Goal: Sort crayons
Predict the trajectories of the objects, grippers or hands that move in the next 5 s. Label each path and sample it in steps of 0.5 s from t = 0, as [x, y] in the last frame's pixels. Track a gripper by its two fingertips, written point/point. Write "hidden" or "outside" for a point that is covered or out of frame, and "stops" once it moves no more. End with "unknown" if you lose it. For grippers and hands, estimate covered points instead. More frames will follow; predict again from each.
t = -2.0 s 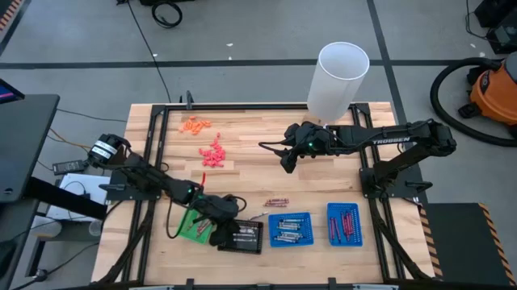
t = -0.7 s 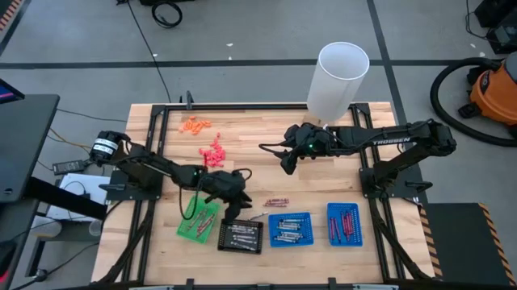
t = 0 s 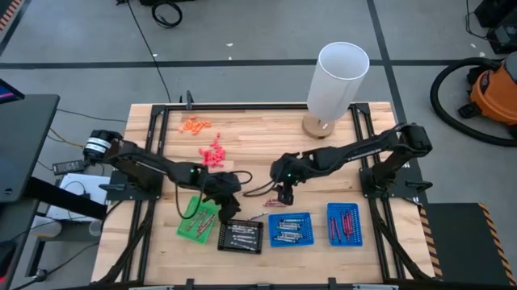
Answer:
brown crayon: [278, 201] [278, 201] [278, 201] [278, 201] [278, 201] hidden hidden hidden [316, 201] hidden hidden
robot's left gripper: [240, 205]/[241, 210] [224, 192]/[226, 197] [220, 176]/[221, 182] [222, 174]/[223, 179] [223, 174]/[225, 180] [224, 173]/[225, 179] stops
robot's right gripper: [273, 189]/[275, 179] [274, 201]/[274, 191] [279, 201]/[279, 192] [279, 201]/[279, 192] [280, 197]/[280, 192] [281, 192]/[281, 191] [279, 187]/[279, 186] [285, 188]/[285, 187] [325, 207]/[325, 206] [351, 220]/[352, 219] [349, 223]/[351, 221]

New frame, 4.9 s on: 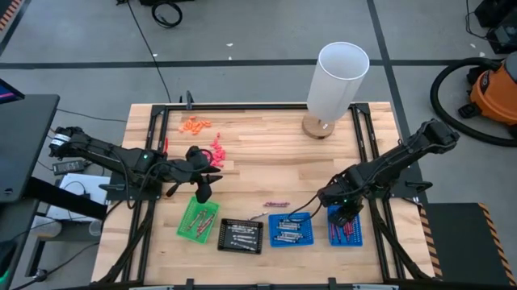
robot's left gripper: [220, 171]/[222, 177] [220, 171]/[222, 177] [220, 169]/[223, 175] [221, 168]/[222, 174] [224, 166]/[226, 173] [224, 159]/[226, 165] stops
robot's right gripper: [350, 223]/[352, 221] [348, 225]/[350, 223] [347, 230]/[349, 227] [338, 234]/[341, 232] [338, 227]/[343, 225] [337, 222]/[343, 220] [337, 229]/[343, 226] [340, 234]/[346, 231] [343, 234]/[349, 231] [345, 234]/[350, 232] [343, 235]/[346, 234]

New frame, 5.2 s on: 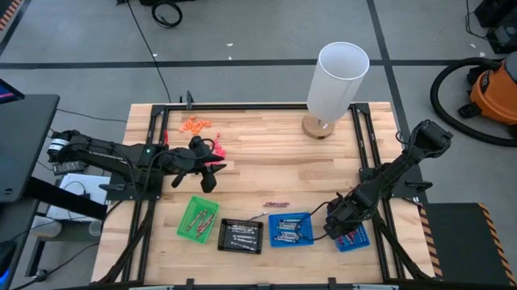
brown crayon: [346, 234] [348, 234] [348, 234] [347, 235] hidden hidden hidden [271, 163] [265, 150] stops
robot's left gripper: [224, 159]/[226, 165] [224, 159]/[226, 165] [224, 159]/[226, 165] [224, 159]/[226, 165] [226, 166]/[227, 172] [231, 167]/[232, 173] [247, 177]/[248, 183] [250, 169]/[251, 175] [251, 165]/[252, 170] [254, 156]/[258, 166] [256, 144]/[261, 156]
robot's right gripper: [344, 235]/[347, 233] [345, 231]/[347, 230] [345, 230]/[346, 230] [344, 233]/[345, 232] [343, 230]/[344, 229] [321, 207]/[322, 206] [292, 183]/[293, 183] [268, 155]/[268, 154] [265, 147]/[266, 146] stops

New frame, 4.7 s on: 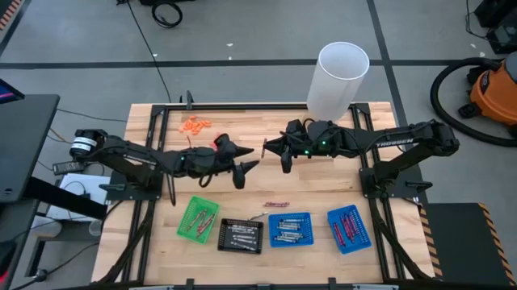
brown crayon: [264, 148] [264, 148] [264, 148] [264, 148] [259, 147] [246, 162] hidden hidden [203, 222] stops
robot's left gripper: [254, 151]/[259, 162] [258, 142]/[262, 154] [268, 144]/[271, 155] [269, 148]/[270, 149] [269, 149]/[269, 149] [252, 160]/[253, 160] [221, 210]/[222, 211] [203, 222]/[206, 223] [215, 208]/[221, 212] [239, 197]/[243, 202] [222, 199]/[225, 205]
robot's right gripper: [264, 145]/[264, 144] [264, 144]/[264, 144] [263, 144]/[264, 143] [263, 147]/[264, 146] [263, 152]/[265, 144] [283, 147]/[286, 136] [286, 147]/[290, 136] [284, 150]/[287, 138] [283, 173]/[283, 162] [281, 192]/[279, 183] [279, 205]/[279, 196]

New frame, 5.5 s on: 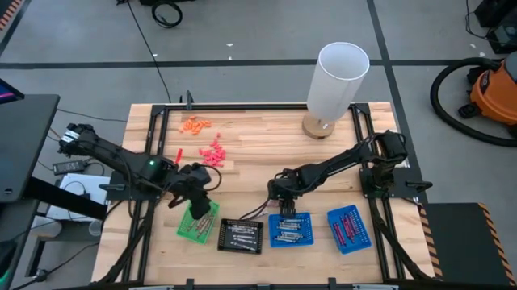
pink crayon: [278, 203] hidden hidden hidden hidden hidden [242, 199] [240, 198] [241, 200] hidden hidden
robot's left gripper: [207, 194]/[210, 201] [207, 192]/[210, 198] [207, 192]/[210, 198] [206, 191]/[209, 198] [208, 191]/[210, 198] [217, 193]/[217, 201] [229, 189]/[230, 197] [237, 189]/[239, 199] [238, 192]/[239, 197] [237, 194]/[237, 195] [208, 209]/[208, 211]
robot's right gripper: [280, 203]/[281, 194] [282, 194]/[283, 187] [283, 188]/[283, 188] [278, 191]/[278, 190] [271, 198]/[271, 198] [254, 204]/[254, 204] [242, 199]/[242, 199] [239, 198]/[239, 197] [240, 200]/[240, 199] [242, 198]/[242, 196] [265, 192]/[266, 186]

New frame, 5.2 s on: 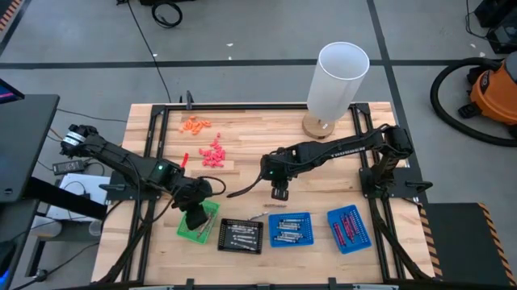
robot's left gripper: [202, 217]/[203, 218] [191, 219]/[192, 220] [189, 217]/[190, 218] [189, 218]/[190, 219] [189, 218]/[192, 222] [199, 206]/[203, 213] [216, 189]/[219, 197] [195, 180]/[198, 188] [187, 174]/[190, 181] stops
robot's right gripper: [273, 184]/[274, 177] [270, 175]/[271, 169] [270, 176]/[271, 169] [269, 176]/[270, 169] [269, 176]/[270, 169] [267, 182]/[268, 176] [269, 197]/[269, 190] [266, 206]/[267, 199] [263, 208]/[264, 201] [269, 207]/[270, 200] [269, 203]/[269, 200]

